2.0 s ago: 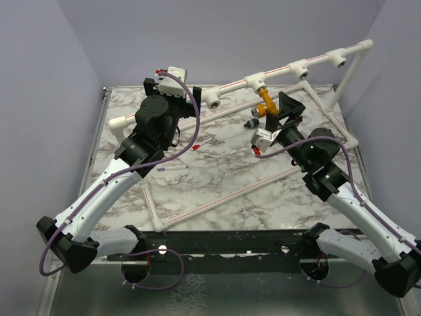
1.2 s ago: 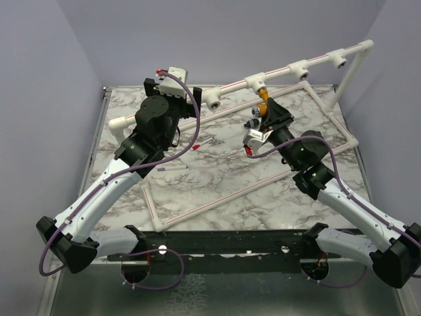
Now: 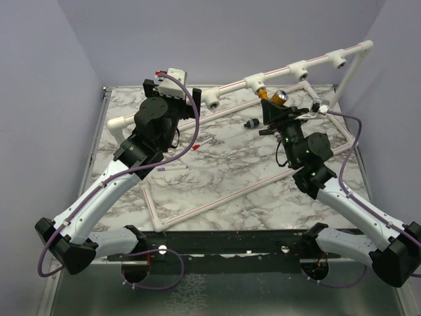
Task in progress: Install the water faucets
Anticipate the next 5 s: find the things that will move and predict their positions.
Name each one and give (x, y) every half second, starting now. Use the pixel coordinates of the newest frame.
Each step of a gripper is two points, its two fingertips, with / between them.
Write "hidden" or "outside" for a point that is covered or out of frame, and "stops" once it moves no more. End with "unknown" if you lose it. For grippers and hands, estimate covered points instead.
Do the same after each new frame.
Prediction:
robot's right gripper: (264, 99)/(269, 100) (267, 99)/(267, 104) (268, 97)/(267, 110) (280, 103)/(287, 116) (274, 118)/(300, 108) (274, 123)/(289, 102) (271, 109)/(276, 94) (274, 103)/(275, 97) (272, 105)/(276, 100) (264, 108)/(272, 104) (262, 105)/(267, 107)

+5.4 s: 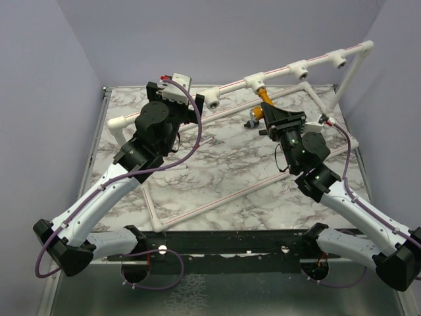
robot's right gripper: (265, 103)/(265, 108) (268, 103)/(266, 110) (281, 102)/(284, 116) (279, 106)/(304, 104) (271, 123)/(289, 102) (267, 113)/(275, 96) (265, 104)/(268, 98) (264, 105)/(267, 100) (261, 105)/(268, 101) (260, 103)/(267, 104) (261, 102)/(261, 108)

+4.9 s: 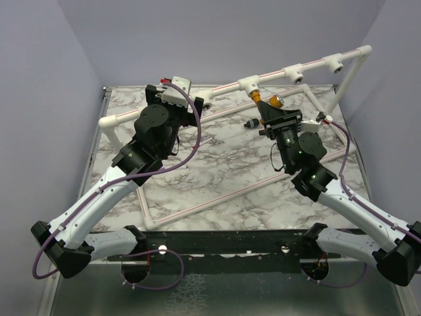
robot's left gripper: (166, 91)/(196, 99) (167, 91)/(197, 99) (167, 91)/(197, 100) (167, 90)/(197, 99) (167, 87)/(198, 95) (151, 83)/(184, 88) (141, 90)/(172, 91) (144, 91)/(175, 91) (146, 92)/(177, 93) (146, 93)/(177, 95) (148, 93)/(179, 96)
robot's right gripper: (260, 102)/(261, 107) (265, 102)/(266, 114) (274, 105)/(289, 114) (265, 120)/(291, 102) (266, 121)/(277, 100) (262, 109)/(265, 94) (265, 102)/(266, 99) (260, 106)/(265, 102) (255, 106)/(261, 105) (257, 104)/(257, 108) (262, 102)/(263, 115)

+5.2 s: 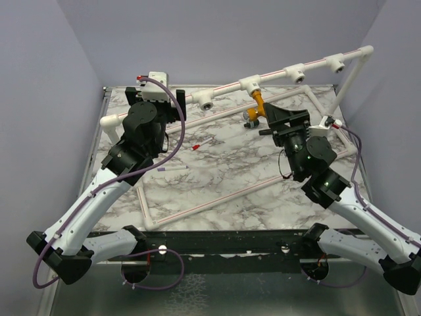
orange faucet with chrome knob: (259, 109) (259, 109) (259, 109) (259, 109) (258, 109) (259, 108) (262, 107) (266, 109) stops
robot's right gripper: (266, 104)/(271, 117) (275, 111)/(298, 112) (266, 124)/(287, 102) (261, 119)/(268, 99) (255, 111)/(257, 103) (254, 110)/(259, 103) (254, 105)/(264, 103) (263, 104)/(267, 109) (266, 106)/(266, 115) (279, 111)/(287, 124) (279, 116)/(306, 111)

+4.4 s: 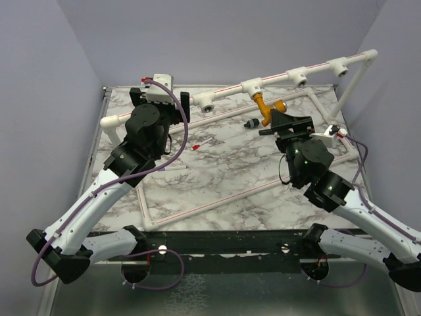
orange faucet with chrome knob: (268, 110) (268, 110) (268, 110) (268, 110) (268, 110) (265, 111) (263, 112) stops
robot's right gripper: (274, 110)/(279, 124) (282, 114)/(304, 117) (270, 129)/(290, 108) (264, 118)/(273, 99) (266, 108)/(269, 102) (260, 108)/(265, 104) (255, 109)/(261, 108) (258, 110)/(258, 114) (258, 110)/(258, 124) (273, 116)/(286, 126) (273, 115)/(300, 107)

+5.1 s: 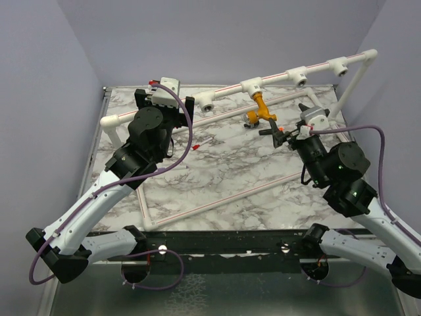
robot's right gripper: (270, 117)/(297, 104) (262, 130)/(273, 108) (258, 118)/(263, 104) (259, 111)/(261, 106) (255, 114)/(265, 109) (255, 113)/(262, 116) (255, 115)/(266, 118) (255, 122)/(281, 116) (250, 122)/(273, 108) (255, 111)/(266, 105) (258, 111)/(265, 108)

